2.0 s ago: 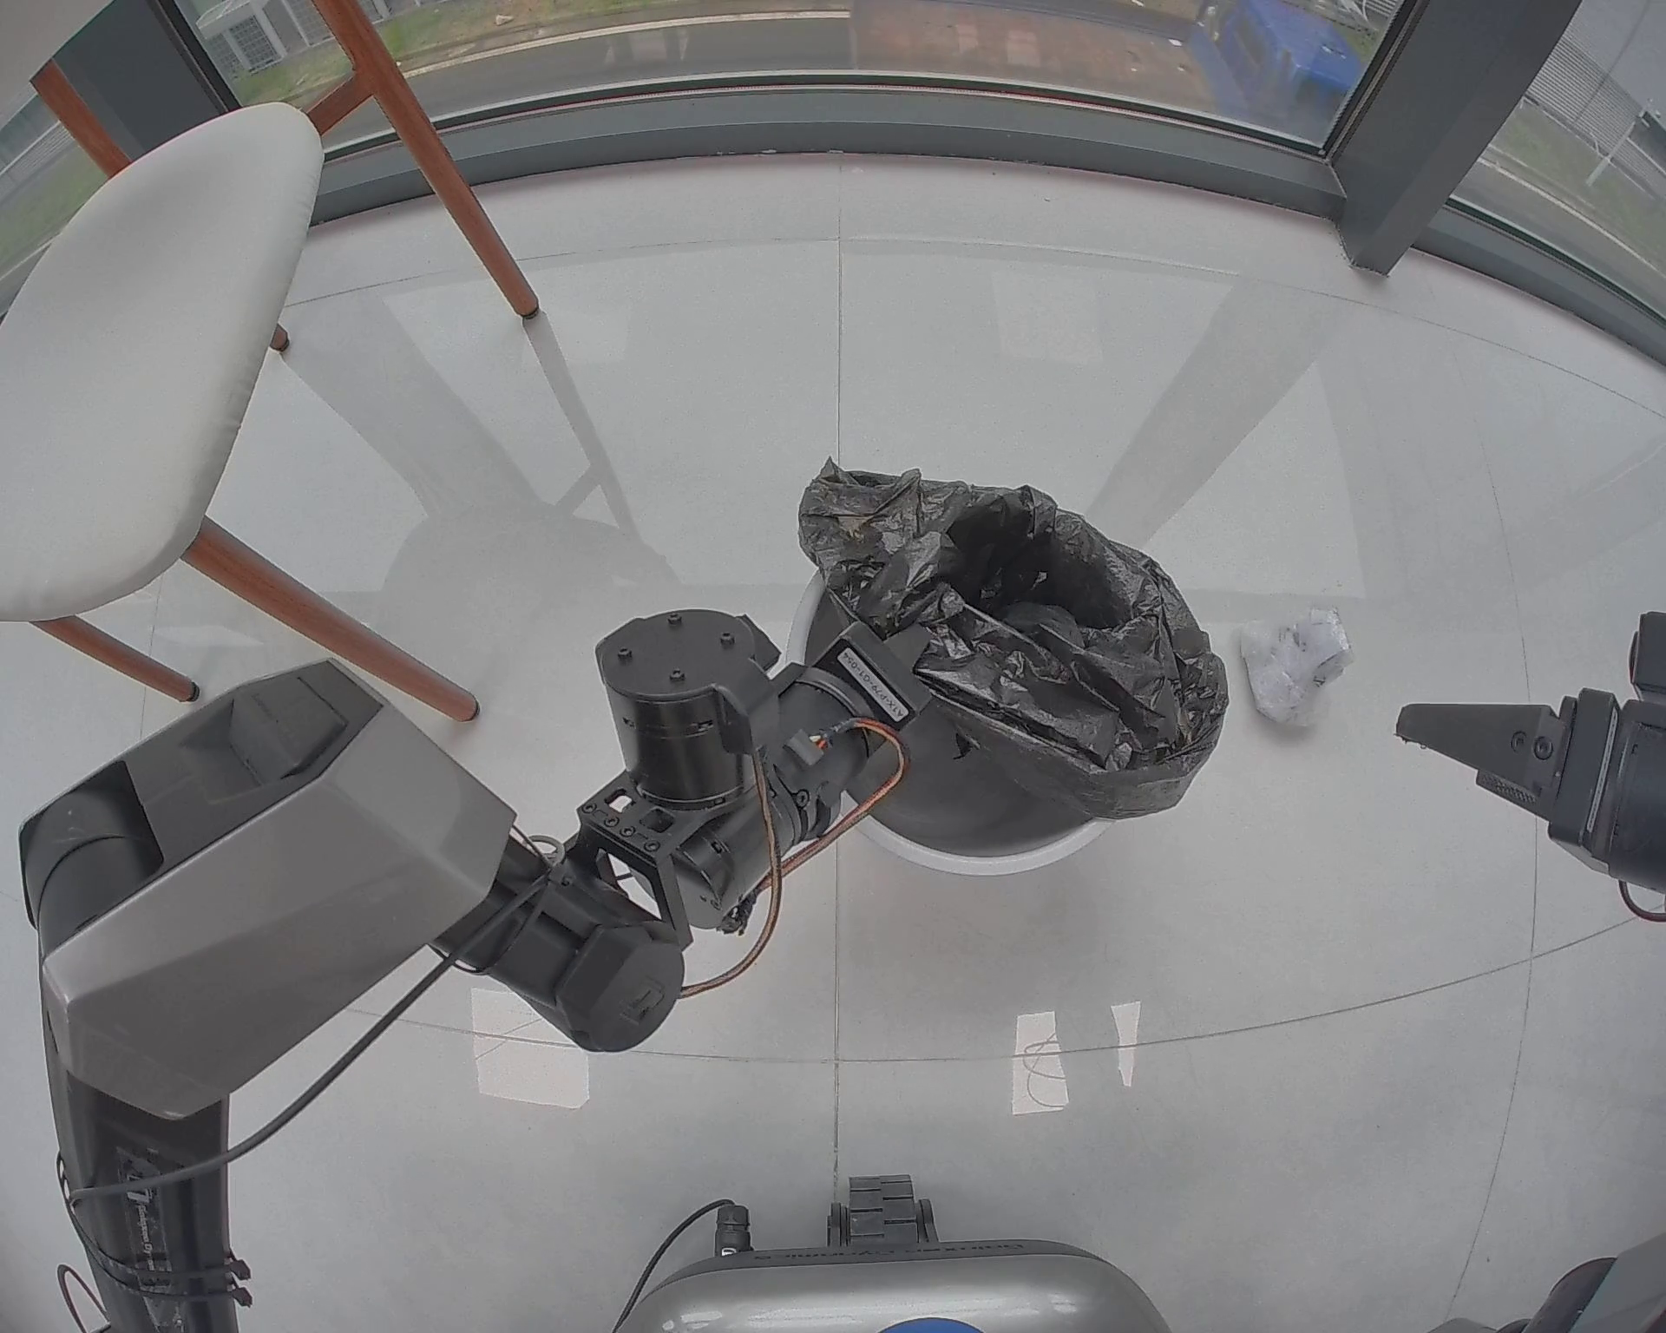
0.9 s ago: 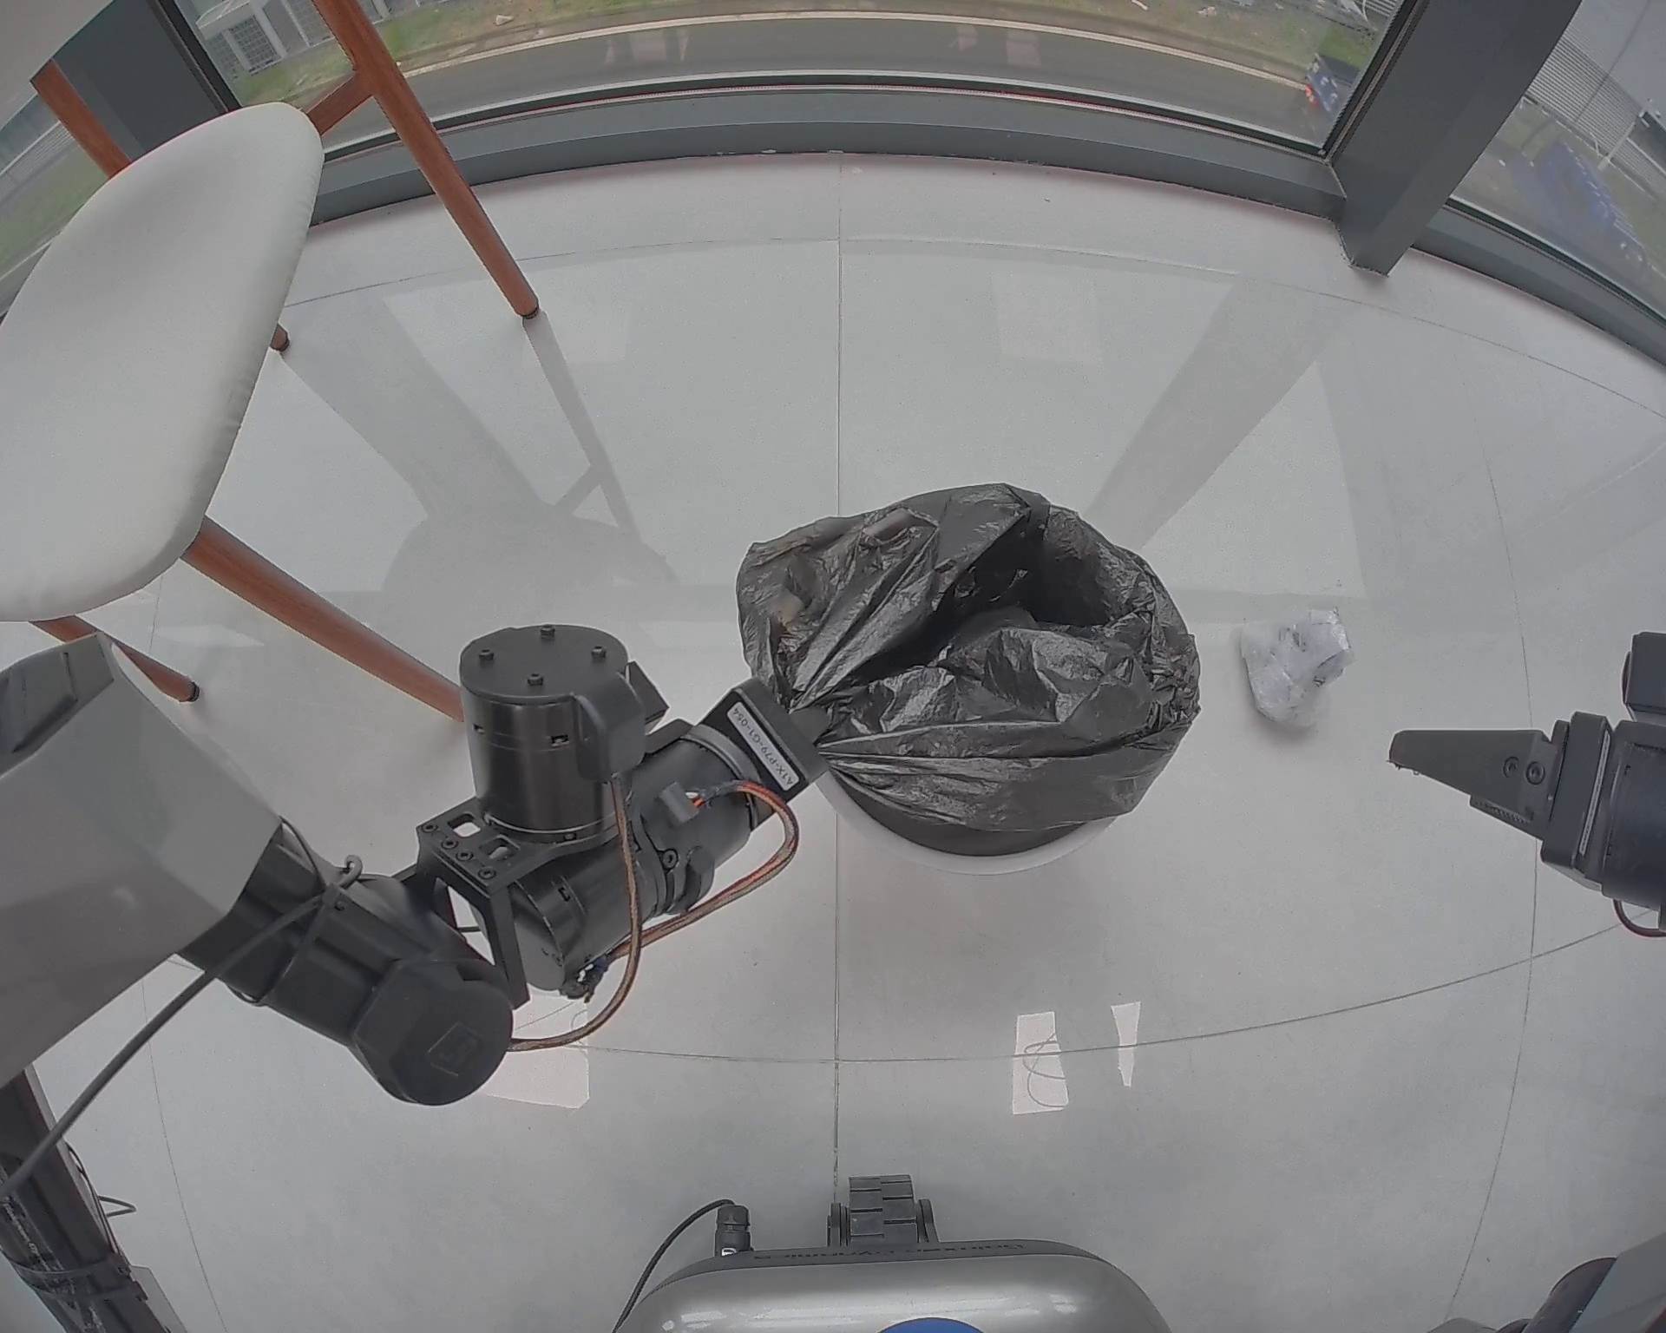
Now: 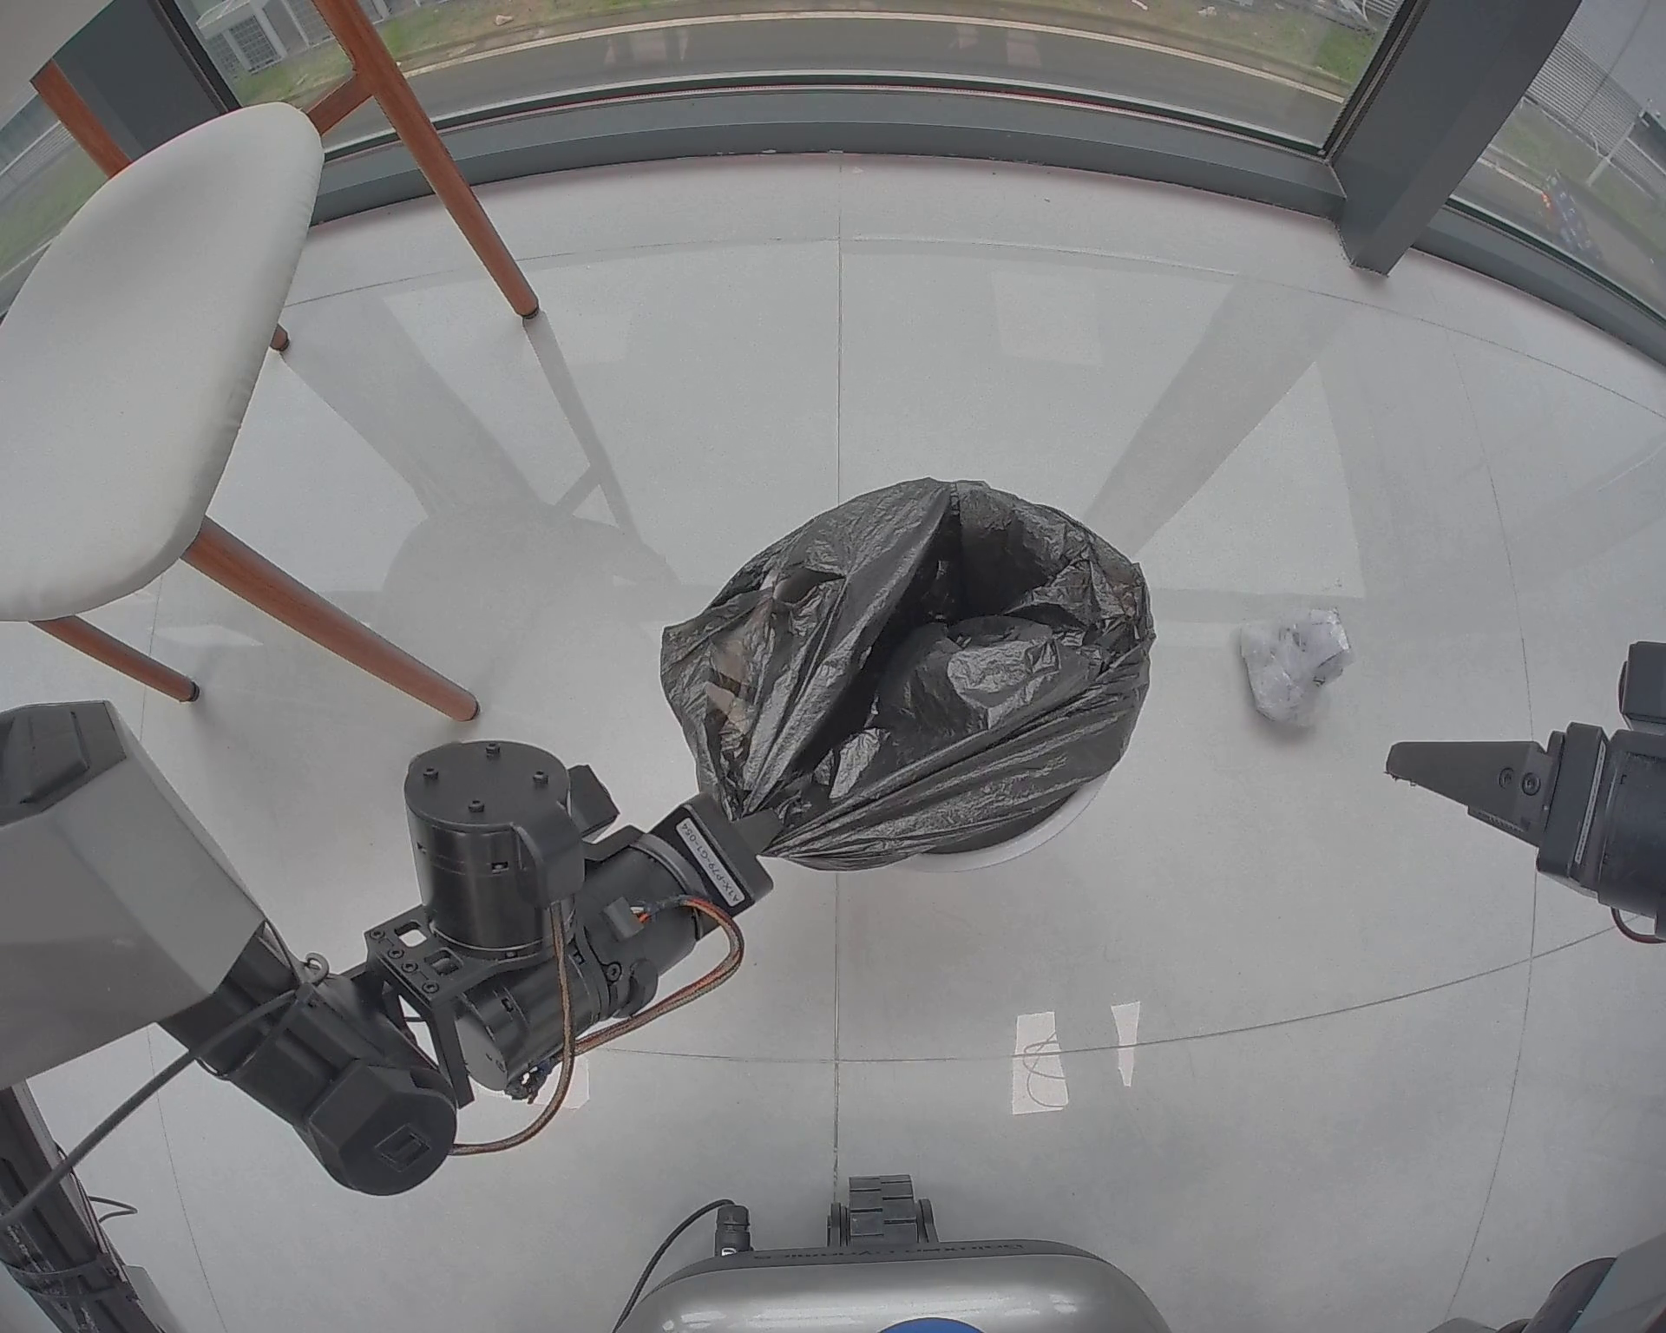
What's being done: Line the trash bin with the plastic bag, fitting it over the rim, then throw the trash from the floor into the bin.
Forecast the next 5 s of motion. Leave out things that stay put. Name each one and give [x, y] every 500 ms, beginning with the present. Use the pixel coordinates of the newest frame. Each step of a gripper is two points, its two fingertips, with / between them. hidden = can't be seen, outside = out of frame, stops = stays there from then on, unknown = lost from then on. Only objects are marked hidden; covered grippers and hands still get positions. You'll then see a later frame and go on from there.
black plastic bag: [908, 674] [916, 666] [916, 666] [916, 666] [916, 666] [918, 667] [938, 674] [981, 694] stops
robot's left gripper: [762, 821]/[767, 818] [717, 902]/[821, 829] [639, 862]/[727, 777] [392, 772]/[449, 667] [355, 757]/[414, 652] [351, 761]/[411, 656] [349, 759]/[414, 659] [349, 761]/[414, 661] [349, 760]/[416, 661] [513, 792]/[603, 709] [745, 802]/[872, 753]
robot's right gripper: [1404, 760]/[1479, 805] [1401, 760]/[1477, 806] [1289, 855]/[1386, 875] [1060, 759]/[1159, 833] [971, 695]/[1055, 817] [924, 679]/[994, 777] [1016, 815]/[1021, 820] [1021, 906]/[1026, 911] [933, 881]/[1057, 979] [1021, 807]/[1132, 925] [1142, 767]/[1233, 896]

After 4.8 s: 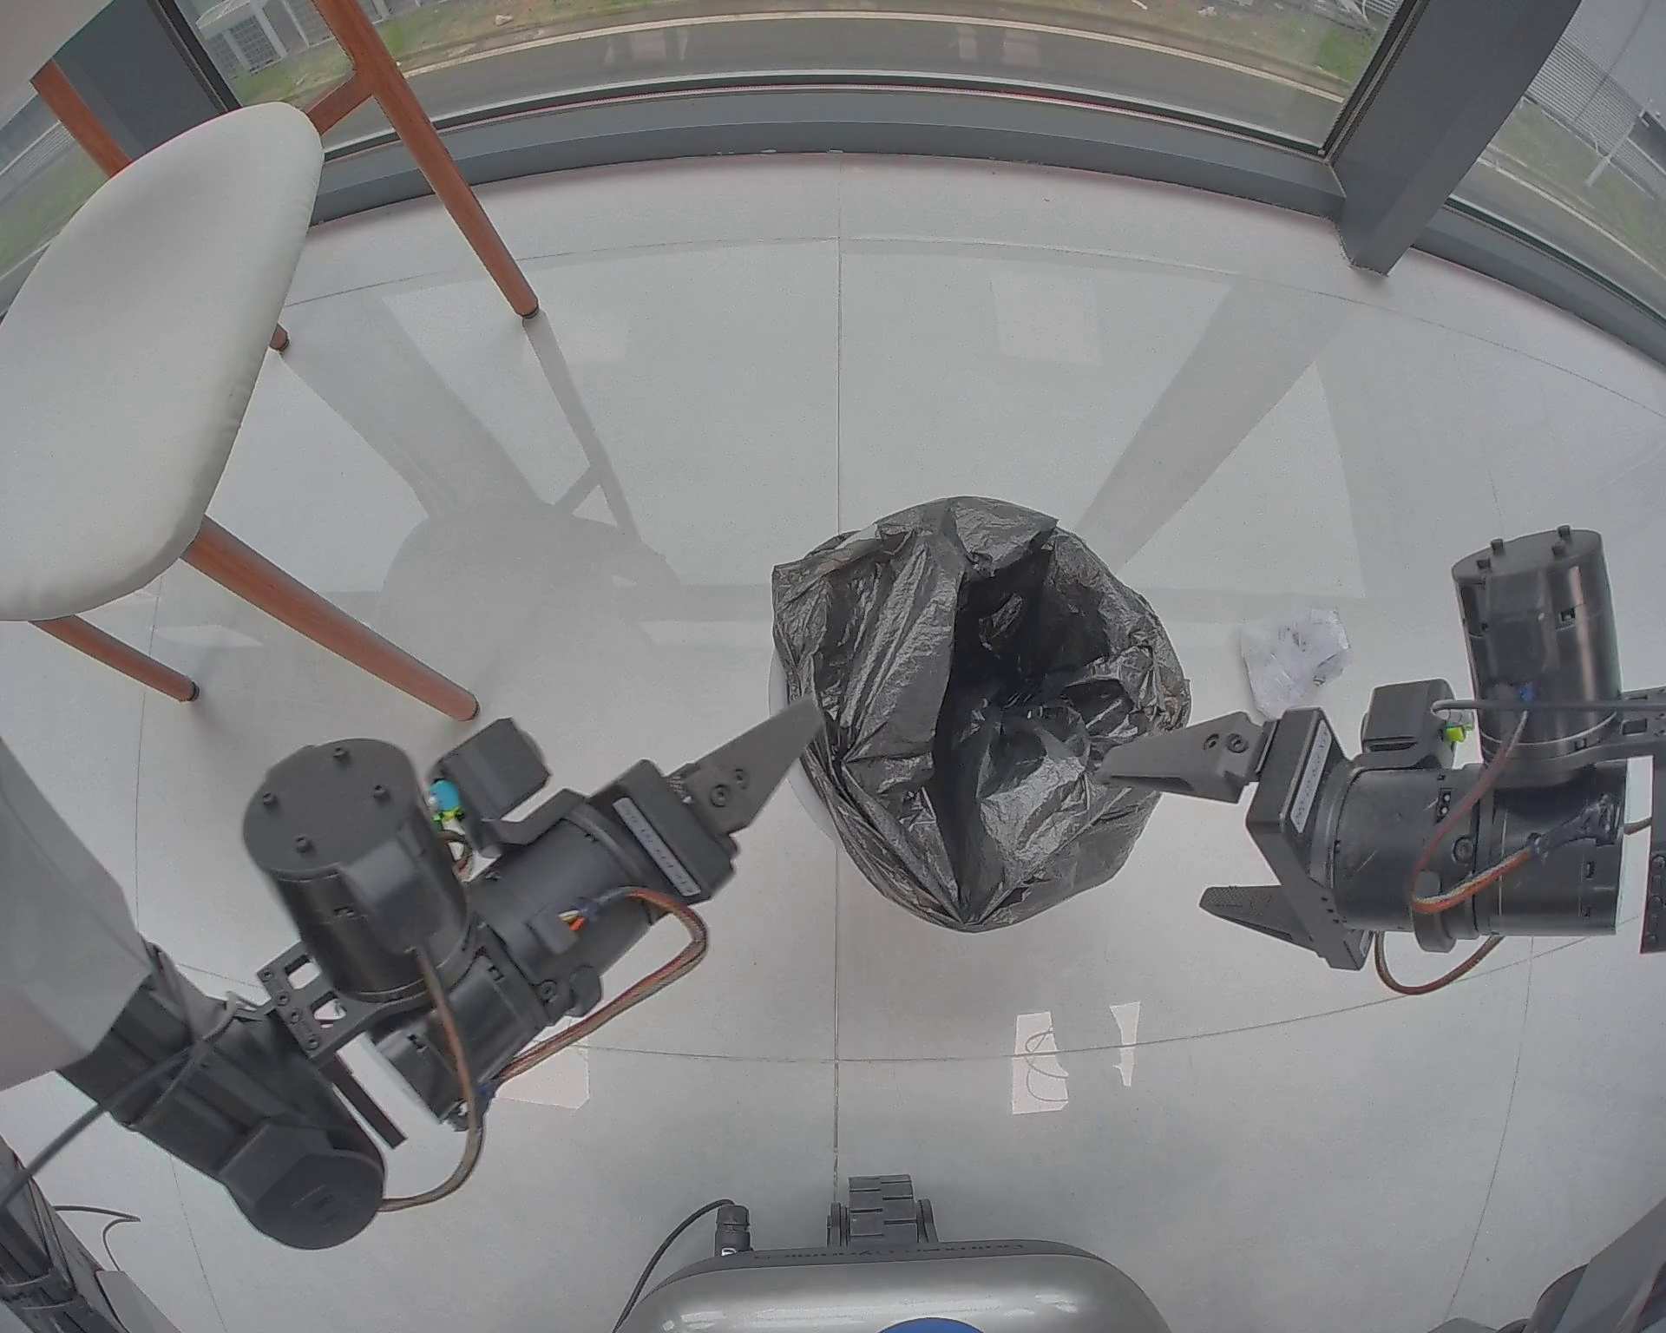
black plastic bag: [976, 703] [976, 703] [978, 703] [981, 703] [989, 702] [982, 694] [954, 686] stops
robot's left gripper: [691, 773]/[804, 706] [814, 775]/[949, 728] [825, 776]/[960, 730] [827, 775]/[962, 736] [892, 754]/[913, 747] [857, 731]/[863, 729] [763, 750]/[769, 747] [728, 767]/[735, 765] [728, 759]/[734, 756] [766, 812]/[772, 808] [852, 881]/[908, 845]
robot's right gripper: [1115, 770]/[1210, 897] [1161, 765]/[1248, 895] [1173, 768]/[1257, 898] [1184, 774]/[1267, 903] [1188, 767]/[1270, 897] [1187, 769]/[1269, 898] [1184, 774]/[1267, 901] [1184, 782]/[1269, 905] [1184, 789]/[1269, 910] [1188, 813]/[1276, 926] [1194, 825]/[1282, 936]

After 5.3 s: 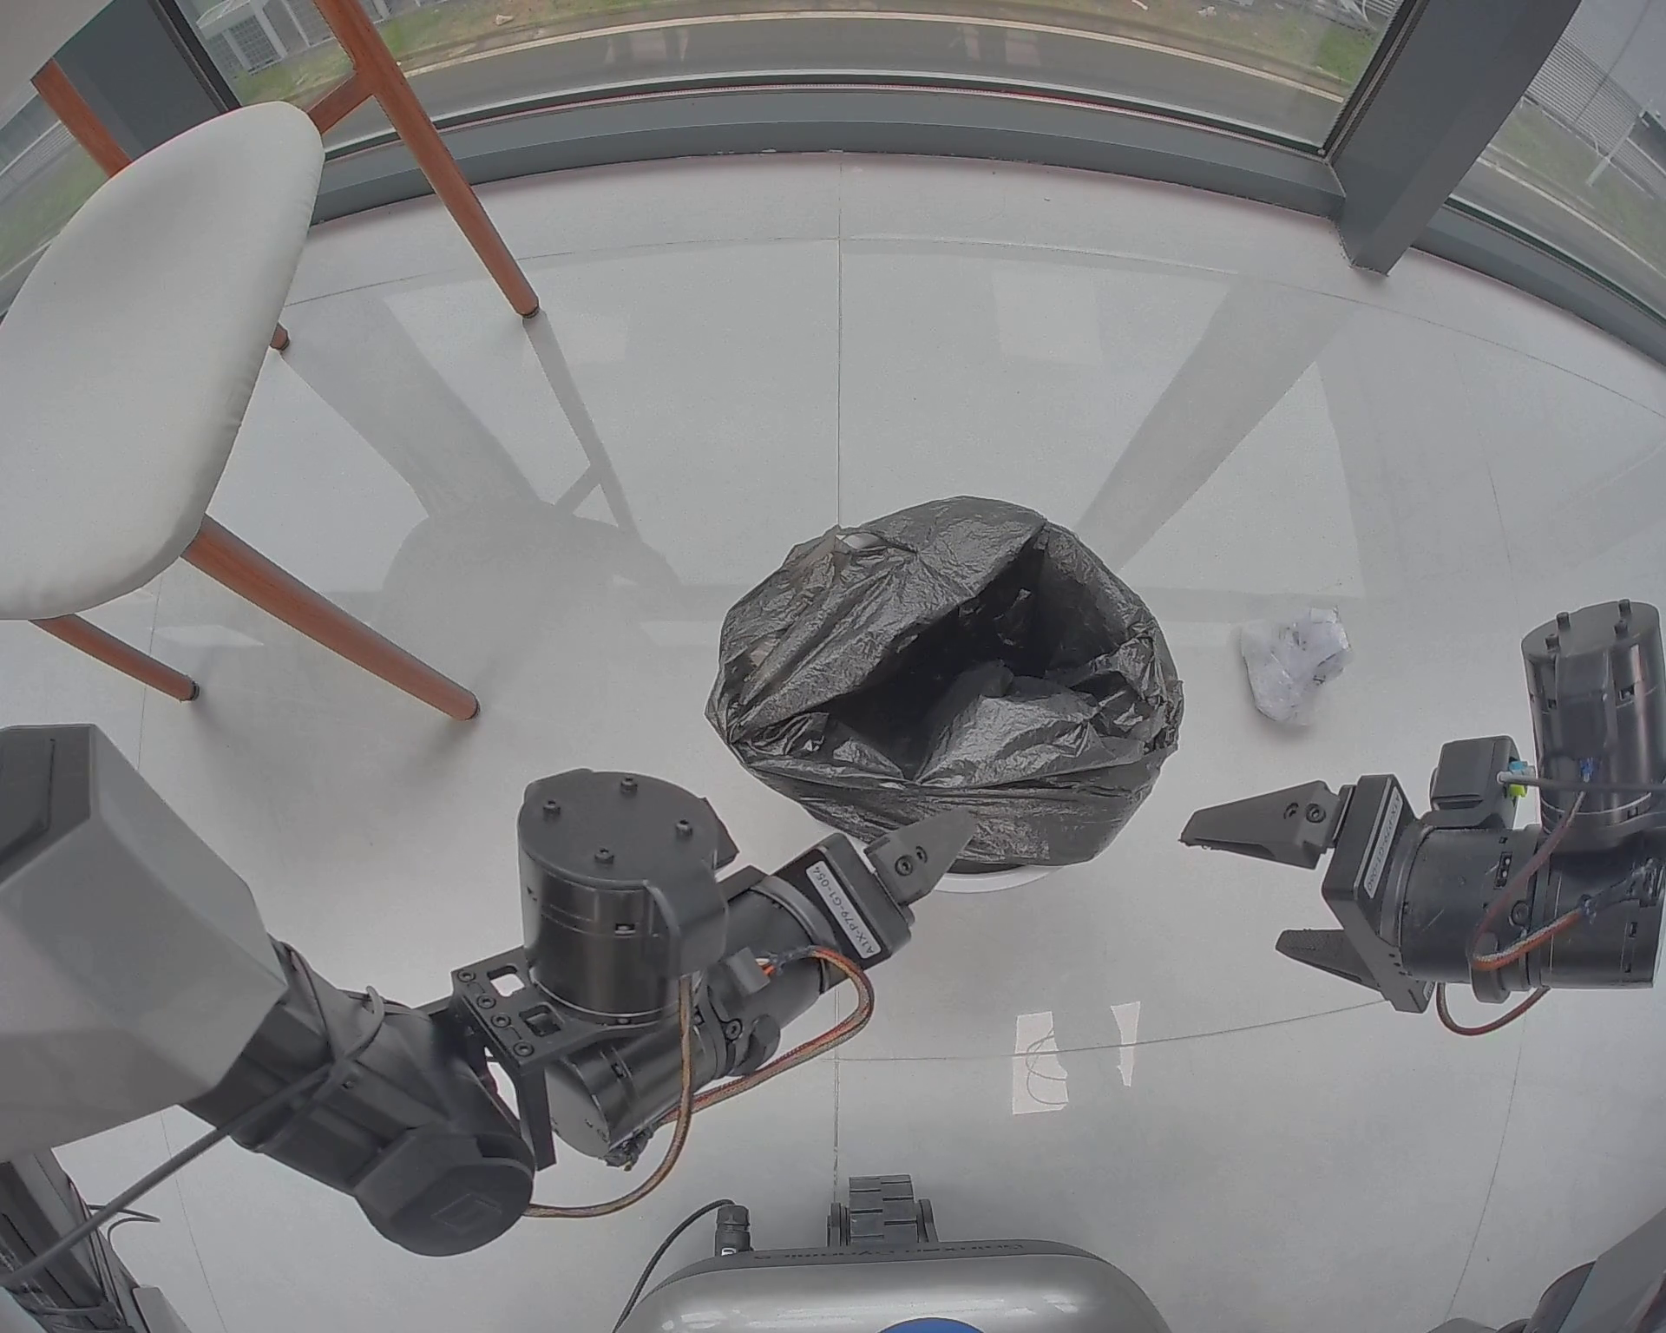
robot's left gripper: [831, 896]/[956, 816] [878, 846]/[992, 754] [871, 814]/[974, 716] [915, 772]/[954, 734] [924, 760]/[928, 756] [880, 842]/[885, 838] [886, 877]/[891, 873] [784, 961]/[891, 856] [770, 937]/[873, 827] [835, 859]/[936, 751] [858, 793]/[870, 781]

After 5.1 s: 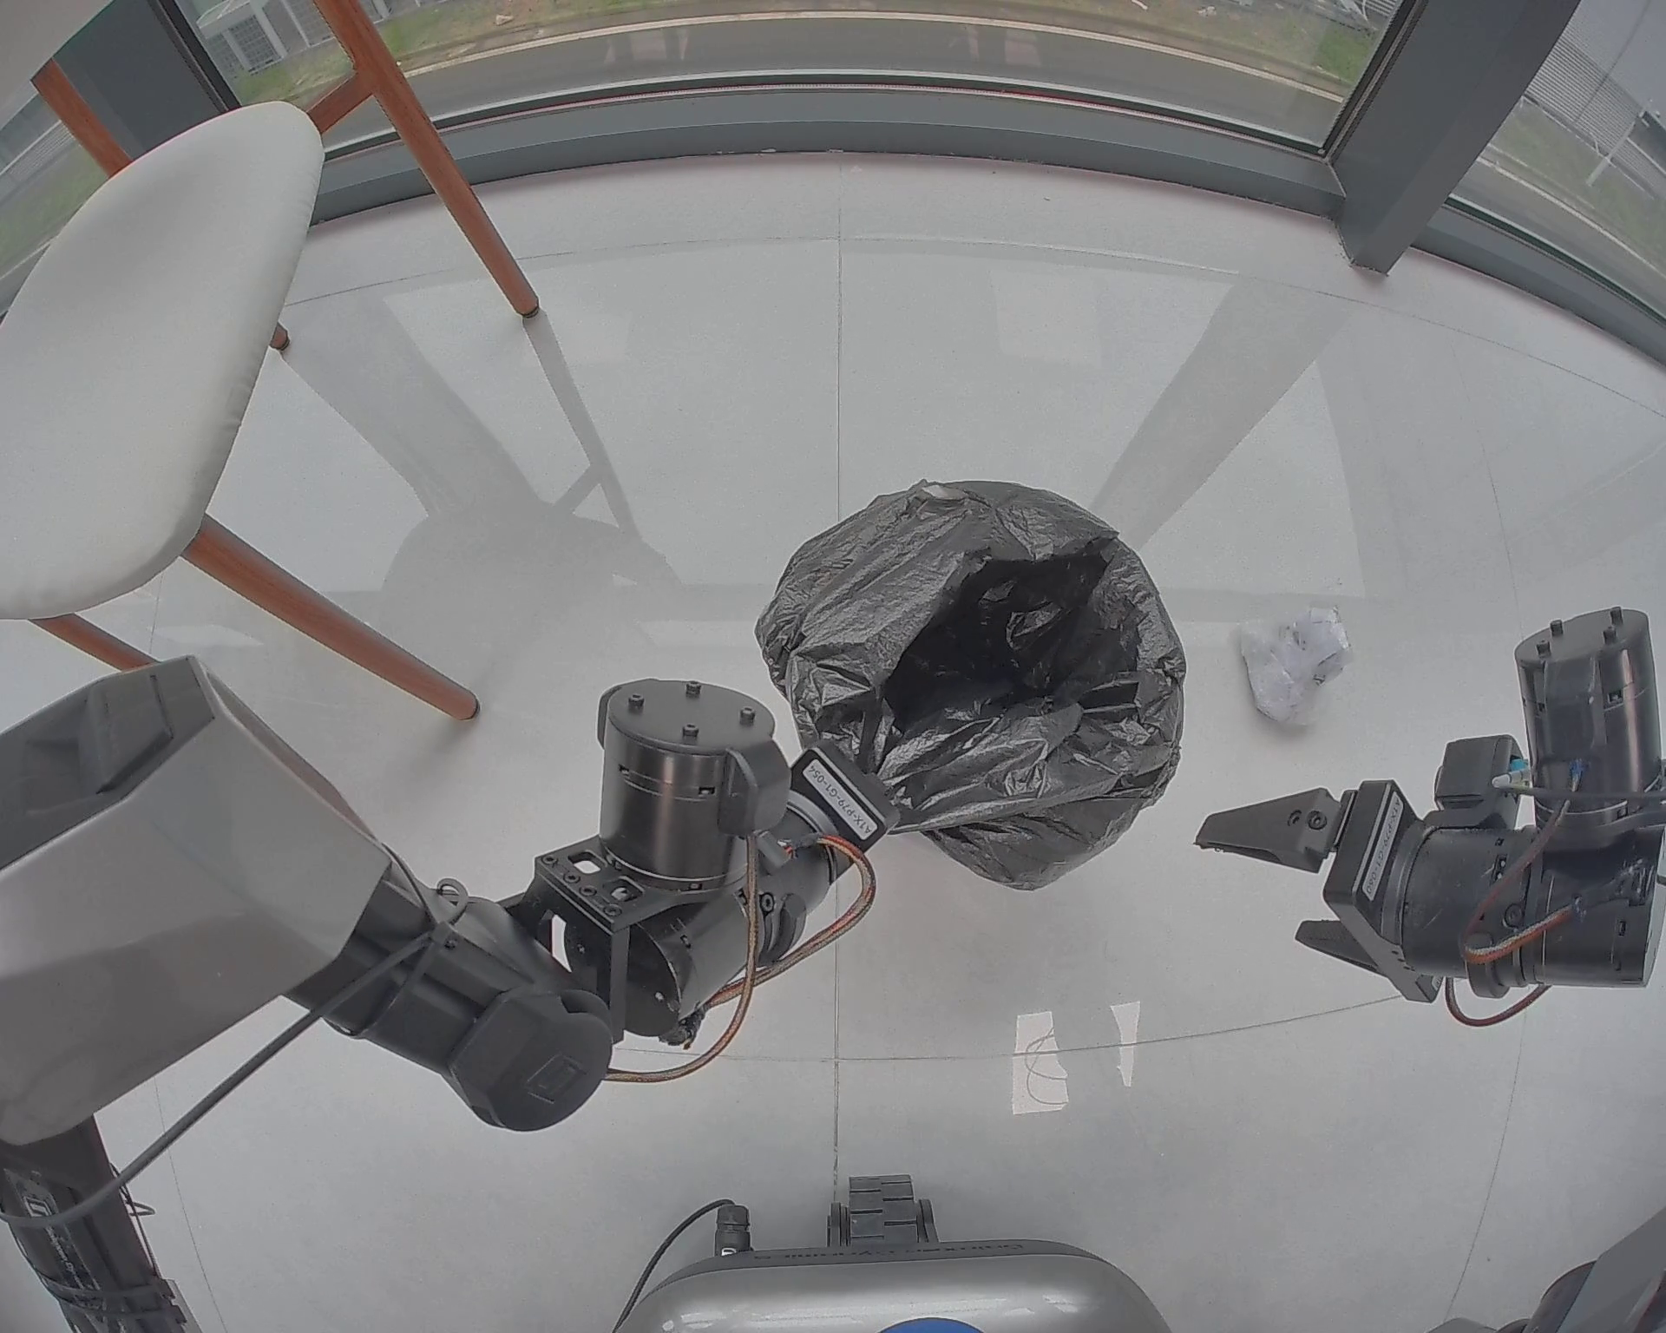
black plastic bag: [974, 677] [953, 742] [942, 820] [942, 750] [950, 742] [958, 737] [961, 737] [964, 733] [969, 725] [970, 732] [958, 755]
round trash bin: [971, 698] hidden hidden hidden hidden hidden hidden hidden [966, 750] [966, 750] hidden
robot's left gripper: [856, 797]/[868, 784] [833, 869]/[845, 858] [810, 937]/[823, 927] [771, 916]/[875, 824] [781, 866]/[887, 764] [841, 876]/[961, 773] [850, 865]/[967, 761] [897, 819]/[913, 804] [900, 783]/[905, 779] [861, 794]/[866, 790] [810, 840]/[815, 835]
robot's right gripper: [1211, 834]/[1304, 931] [1211, 841]/[1304, 937] [1213, 871]/[1309, 955] stops

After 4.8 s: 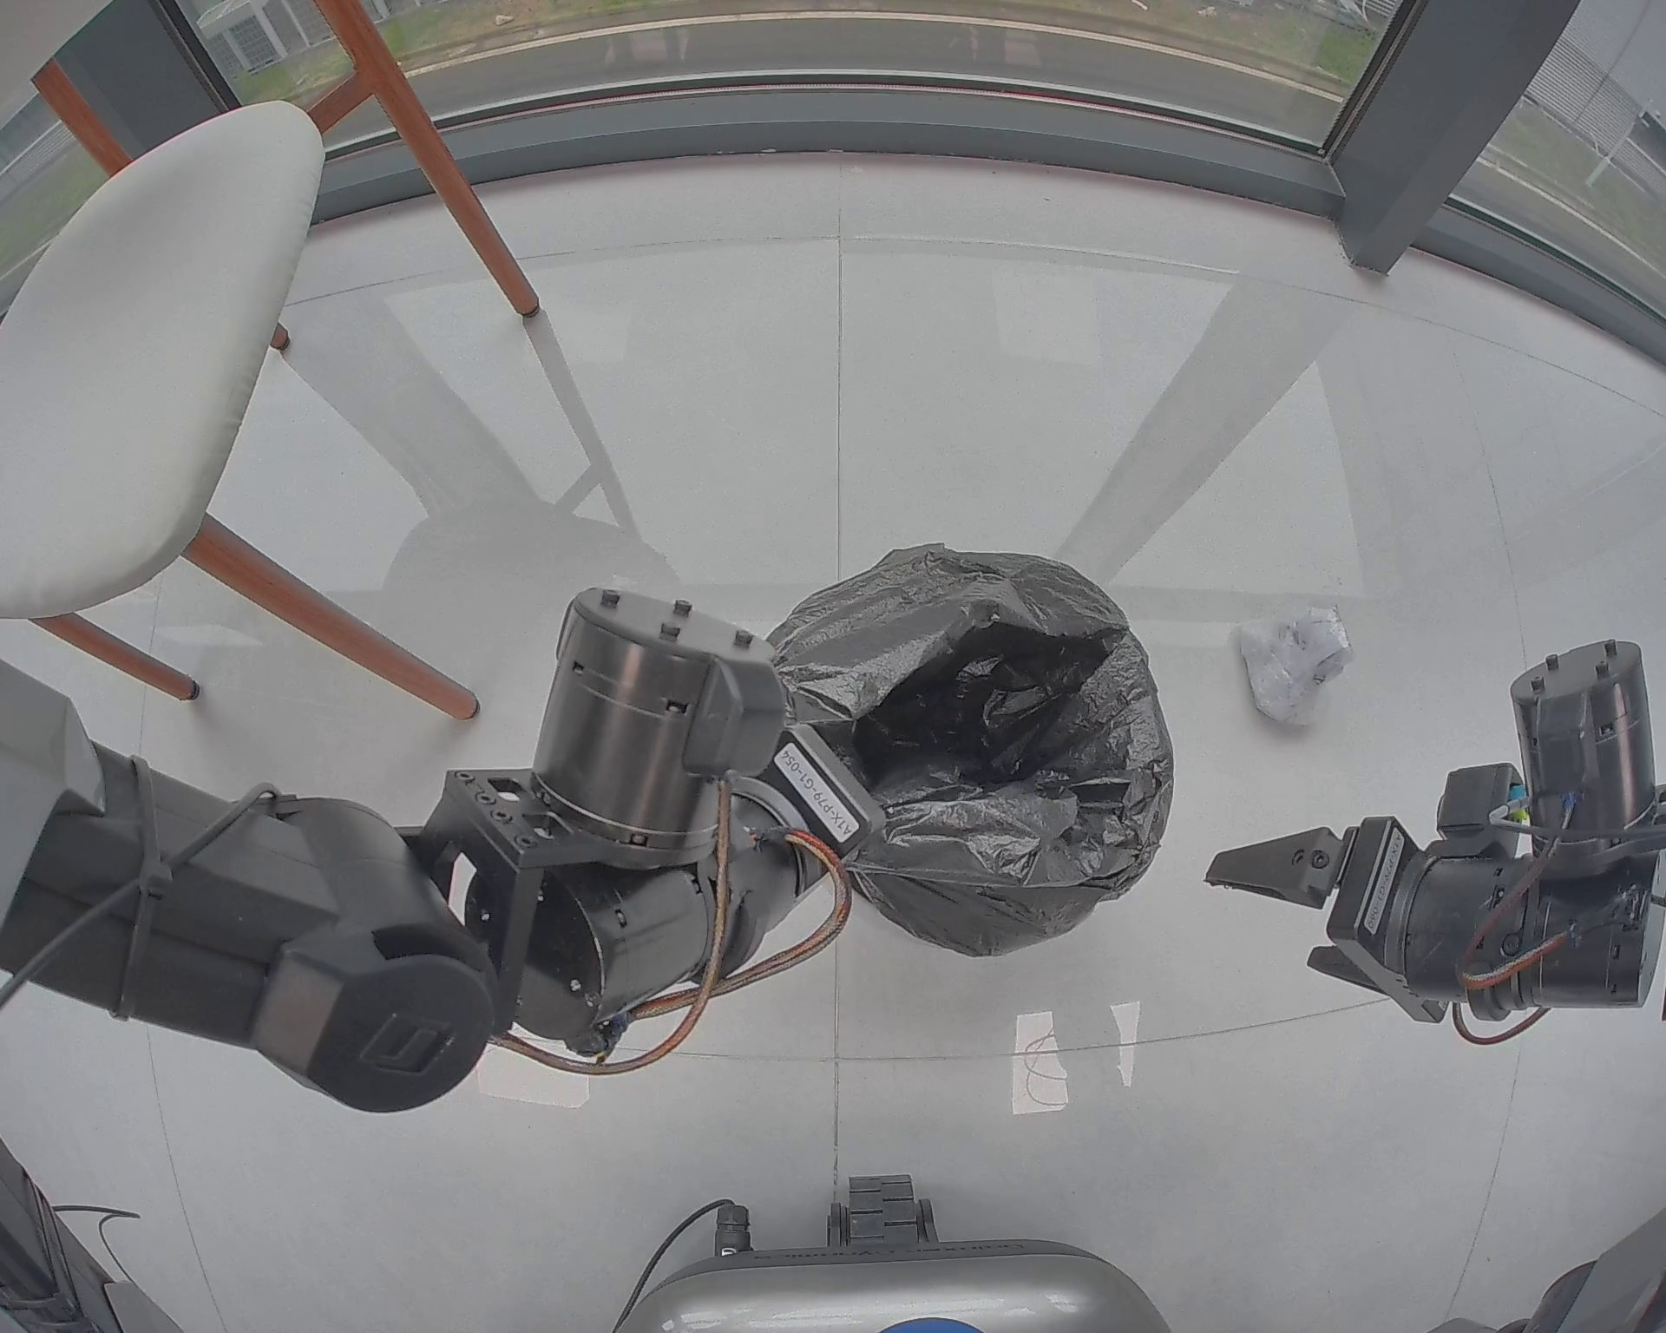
black plastic bag: [968, 745] [942, 771] [942, 773] [942, 776] [945, 778] [966, 789] [968, 789] [947, 786] [937, 801] [941, 807] [934, 795]
robot's left gripper: [832, 821]/[837, 816] [742, 836]/[747, 831] [743, 790]/[747, 785] [749, 776]/[753, 771] [756, 790]/[761, 785] [857, 723]/[861, 719] [836, 723]/[841, 719] [744, 705]/[749, 700] [698, 795]/[703, 792] [748, 846]/[754, 842] [692, 796]/[696, 793]
robot's right gripper: [1220, 871]/[1316, 955] [1220, 873]/[1316, 956] [1201, 848]/[1316, 856] [1115, 762]/[1233, 759] [1092, 791]/[1156, 787] [1088, 768]/[1102, 767] stops

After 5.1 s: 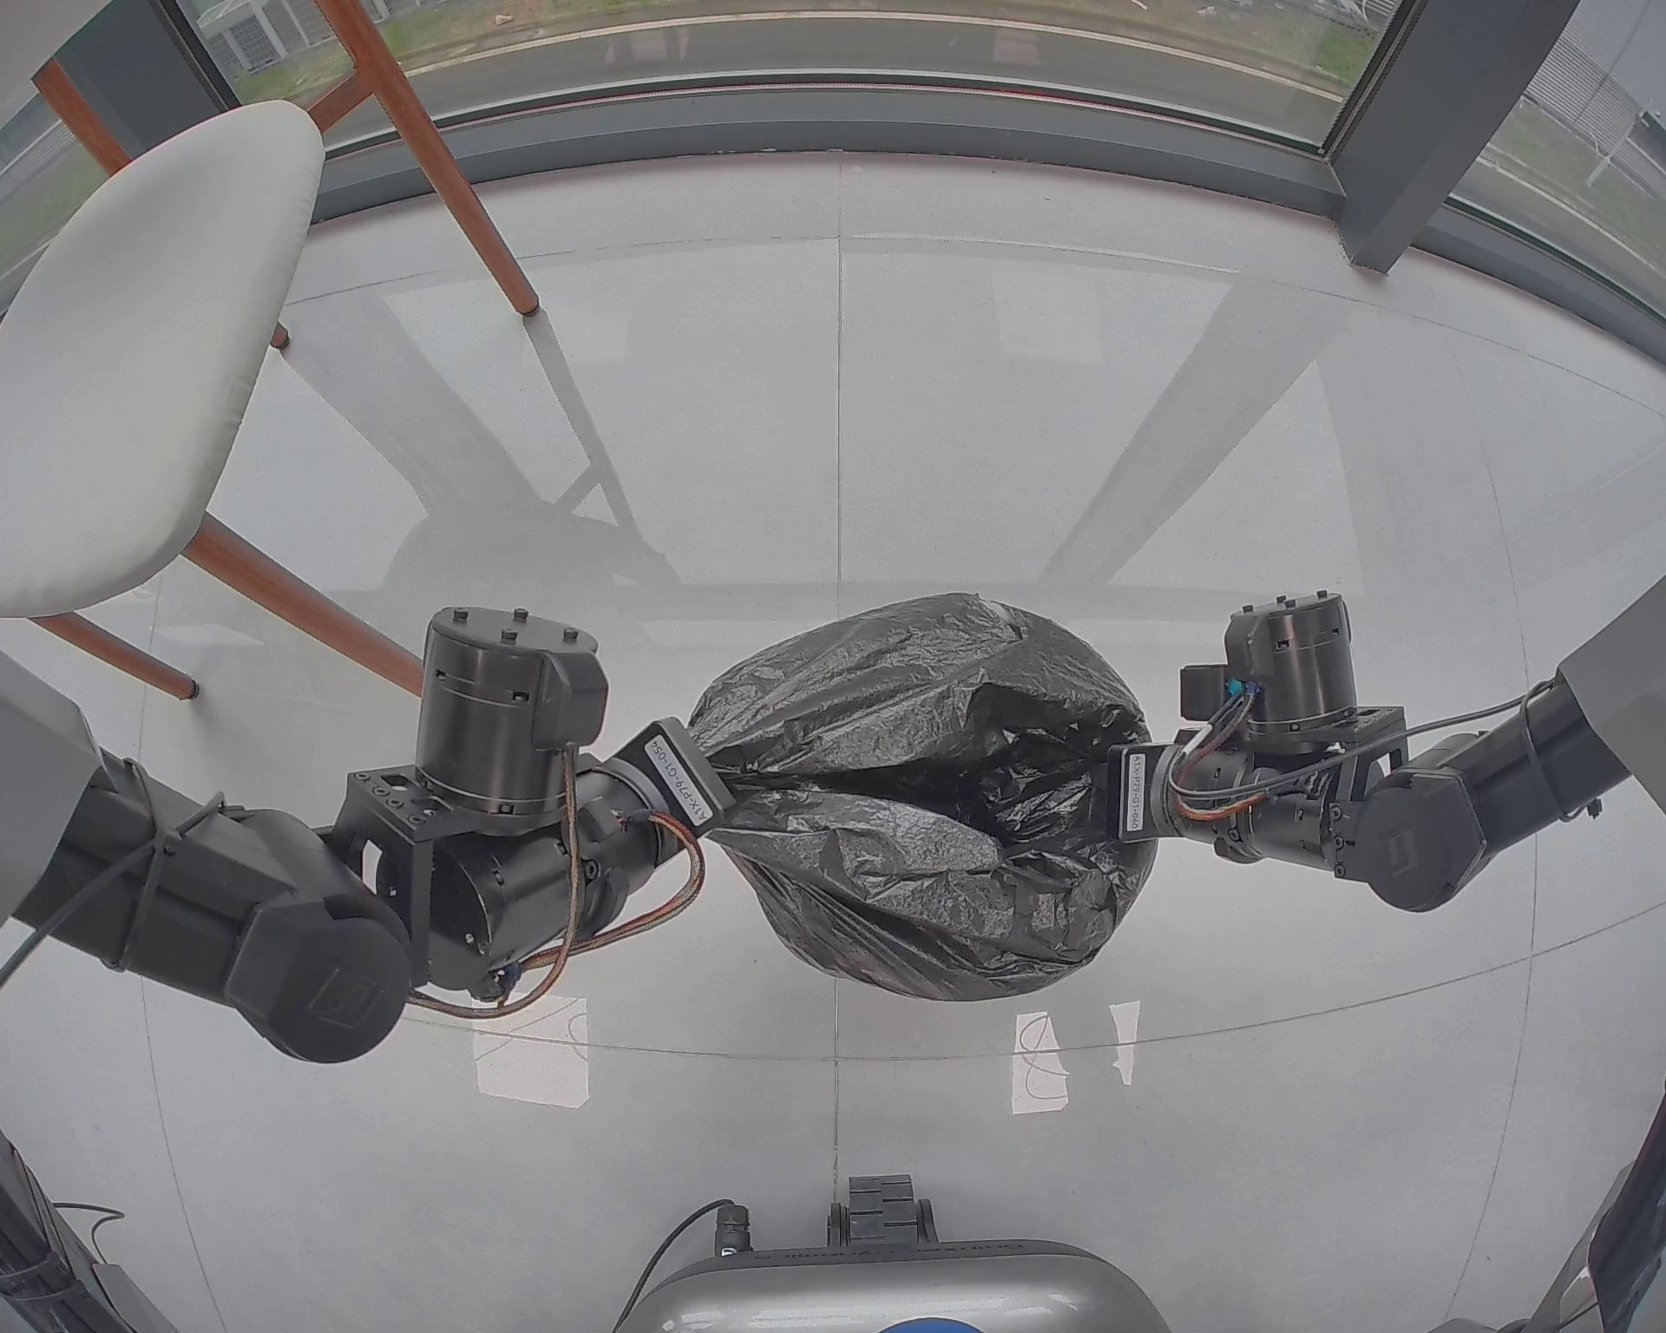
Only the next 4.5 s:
black plastic bag: [932, 792] [934, 794] [908, 792] [885, 789] [882, 783] [880, 781] [879, 791] [876, 826] [869, 799] [869, 799]
robot's left gripper: [694, 790]/[699, 787] [611, 875]/[731, 788] [709, 834]/[796, 680] [852, 718]/[918, 542] [899, 822]/[976, 681] [877, 903]/[969, 785] [816, 704]/[874, 521] [428, 648]/[406, 430] [312, 607]/[275, 392] [275, 674]/[246, 469]
robot's right gripper: [1099, 768]/[1112, 767] [1098, 766]/[1112, 765] [1069, 758]/[1084, 757] [1044, 753]/[1059, 751] [1046, 740]/[1061, 739] [1046, 736]/[1060, 735] [1043, 738]/[1058, 736] [1006, 740]/[1131, 731] [1283, 642]/[1377, 658] [1351, 643]/[1427, 651]

